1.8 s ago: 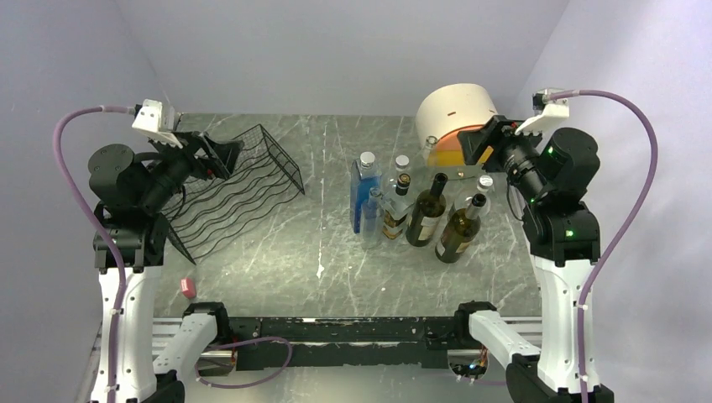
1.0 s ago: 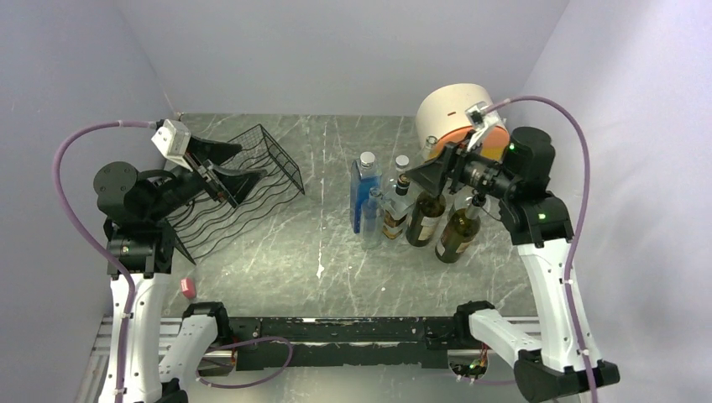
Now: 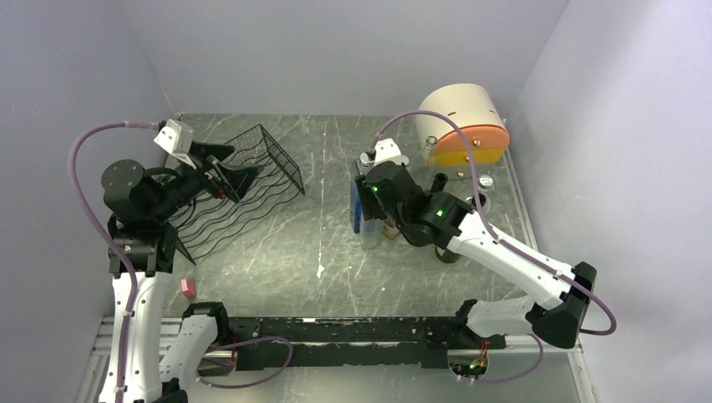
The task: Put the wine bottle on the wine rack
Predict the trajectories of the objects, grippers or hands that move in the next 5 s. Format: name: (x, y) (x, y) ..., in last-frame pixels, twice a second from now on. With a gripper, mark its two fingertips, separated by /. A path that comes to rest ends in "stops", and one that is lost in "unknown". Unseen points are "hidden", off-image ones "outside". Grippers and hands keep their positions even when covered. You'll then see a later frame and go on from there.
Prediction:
clear glass bottle: (372, 218) (372, 218) (366, 218) (354, 214) (344, 210) (335, 206) (324, 197) (309, 183) (297, 170) (300, 172) (302, 174)
robot's left gripper: (233, 148)/(260, 165) (238, 153)/(264, 168) (263, 170)/(282, 191) (308, 192)/(320, 219) (315, 201)/(325, 230) (312, 199)/(323, 229) (313, 200)/(319, 221) (304, 165)/(307, 187) (304, 145)/(306, 165) (305, 146)/(306, 166) (294, 139)/(303, 175)
robot's right gripper: (364, 200)/(386, 193) (367, 198)/(376, 195) (362, 200)/(372, 195) (351, 191)/(360, 186) (335, 178)/(345, 175) (334, 178)/(344, 175) (330, 183)/(356, 174) (339, 185)/(369, 166) (314, 188)/(339, 166) (318, 186)/(335, 171) (321, 182)/(339, 169)

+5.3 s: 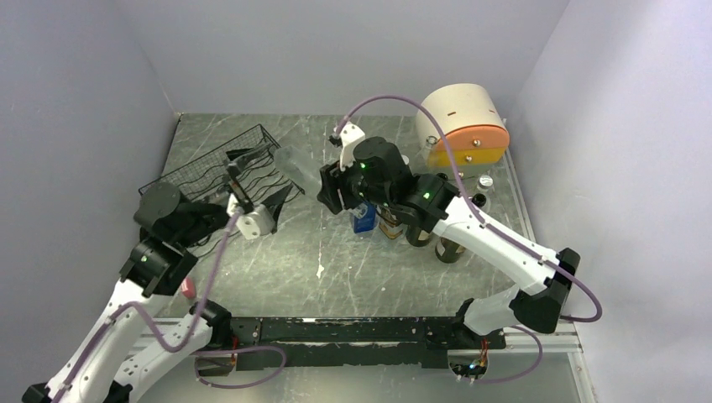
clear glass bottle: (304, 176) (283, 213) (267, 237) (266, 222) (267, 206) (272, 194) (277, 184) (281, 176) stops
black wire wine rack: (222, 189) (222, 189) (222, 189) (222, 189) (222, 189) (222, 188) (223, 185) (225, 177) stops
robot's left gripper: (271, 145)/(292, 184) (253, 134)/(284, 160) (268, 137)/(299, 149) (268, 139)/(300, 148) (269, 143)/(301, 153) (270, 144)/(303, 154) (273, 145)/(305, 155) (273, 145)/(305, 155) (272, 146)/(304, 155) (262, 136)/(296, 146) (249, 131)/(285, 142)
robot's right gripper: (320, 195)/(337, 183) (298, 240)/(312, 228) (273, 250)/(288, 241) (273, 230)/(290, 223) (266, 208)/(283, 201) (272, 195)/(289, 189) (274, 189)/(290, 183) (275, 180)/(292, 176) (274, 183)/(297, 175) (275, 168)/(302, 160) (273, 153)/(299, 144)

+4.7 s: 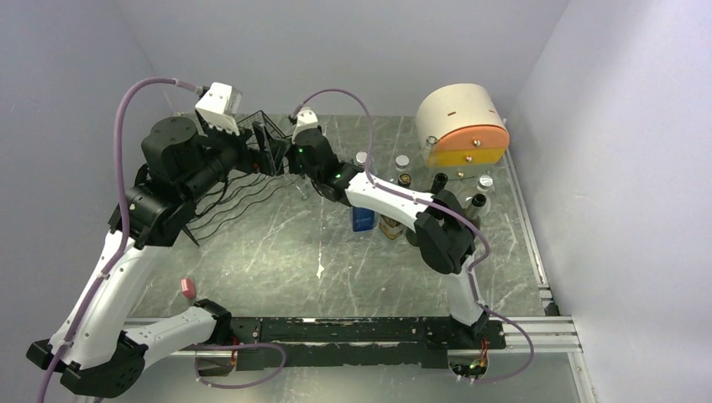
blue square bottle: (364, 195) (365, 195) (365, 195) (365, 195) (364, 195) (355, 207) (341, 207) (336, 202) (336, 199) (343, 189) (355, 173)
robot's left gripper: (252, 132)/(288, 142) (243, 135)/(279, 148) (265, 165)/(295, 181) (270, 171)/(299, 185) (272, 174)/(301, 187) (284, 184)/(311, 198) (312, 202)/(331, 224) (319, 199)/(337, 224) (327, 191)/(343, 215) (333, 191)/(344, 212) (344, 156)/(350, 180)
robot's right gripper: (274, 157)/(300, 149) (290, 133)/(320, 124) (350, 151)/(383, 146) (350, 172)/(382, 166) (353, 174)/(375, 170) (348, 189)/(368, 182) (339, 186)/(358, 180) (336, 181)/(355, 176) (336, 182)/(355, 176) (340, 182)/(363, 176) (370, 162)/(397, 154)

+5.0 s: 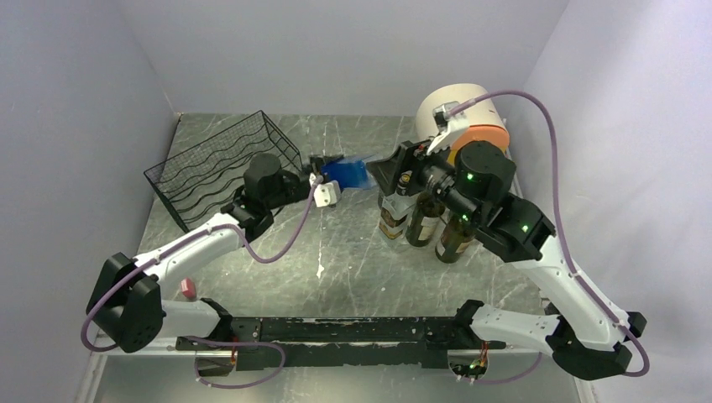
blue square bottle: (355, 174) (350, 169) (345, 169) (342, 165) (341, 167) (345, 162) (356, 166) (345, 185) (322, 212) (297, 229) (289, 227)
robot's left gripper: (343, 158)/(349, 183) (352, 148)/(351, 169) (354, 156)/(349, 172) (354, 154)/(350, 169) (352, 155)/(348, 171) (342, 145)/(345, 169) (315, 132)/(334, 165) (274, 127)/(312, 139) (258, 155)/(295, 161) (245, 144)/(284, 156) (245, 149)/(285, 162)
robot's right gripper: (368, 163)/(395, 154) (379, 162)/(409, 152) (359, 186)/(388, 172) (353, 199)/(382, 185) (353, 198)/(374, 188) (353, 193)/(374, 184) (362, 187)/(384, 180) (354, 208)/(374, 198) (333, 233)/(350, 223) (307, 248)/(323, 236) (296, 238)/(313, 228)

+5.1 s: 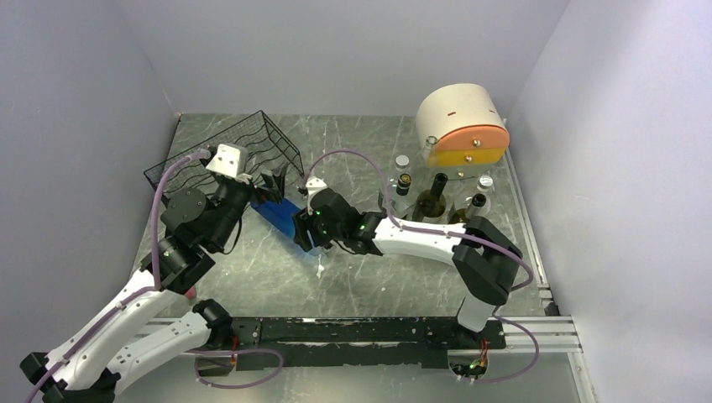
blue square bottle: (288, 226) (282, 213) (273, 204) (259, 191) (256, 189) stops
robot's left gripper: (246, 149)/(285, 162) (246, 149)/(285, 162) (247, 147)/(286, 160) (242, 144)/(282, 155) (245, 148)/(284, 160) (244, 149)/(284, 161) (239, 144)/(279, 156) (234, 145)/(273, 158) (257, 154)/(293, 167) (273, 158)/(307, 171) (296, 173)/(325, 190)
robot's right gripper: (296, 238)/(312, 227) (290, 232)/(307, 222) (277, 223)/(293, 214) (260, 211)/(277, 202) (256, 206)/(273, 198) (249, 202)/(274, 191) (248, 181)/(275, 169) (300, 169)/(331, 160) (371, 155)/(405, 154) (388, 179)/(410, 178) (393, 181)/(403, 181)

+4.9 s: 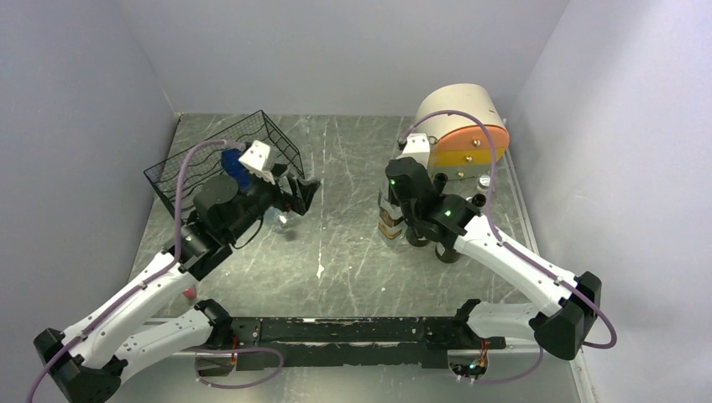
clear bottle with black and gold label: (394, 210) (377, 212) (361, 213) (352, 214) (353, 213) (355, 213) (360, 203) (365, 192) (369, 182) (368, 178) (366, 175)
robot's left gripper: (287, 166)/(319, 181) (324, 205)/(343, 227) (338, 215)/(356, 238) (337, 209)/(357, 231) (342, 210)/(359, 235) (347, 213)/(359, 233) (353, 202)/(360, 225) (367, 164)/(370, 186) (372, 162)/(369, 182) stops
robot's right gripper: (395, 181)/(405, 180) (378, 187)/(387, 185) (365, 186)/(374, 184) (365, 180)/(374, 181) (369, 184)/(378, 185) (367, 184)/(384, 185) (381, 168)/(409, 166) (382, 181)/(413, 168) (379, 192)/(410, 178) (382, 214)/(410, 200) (385, 216)/(404, 206)

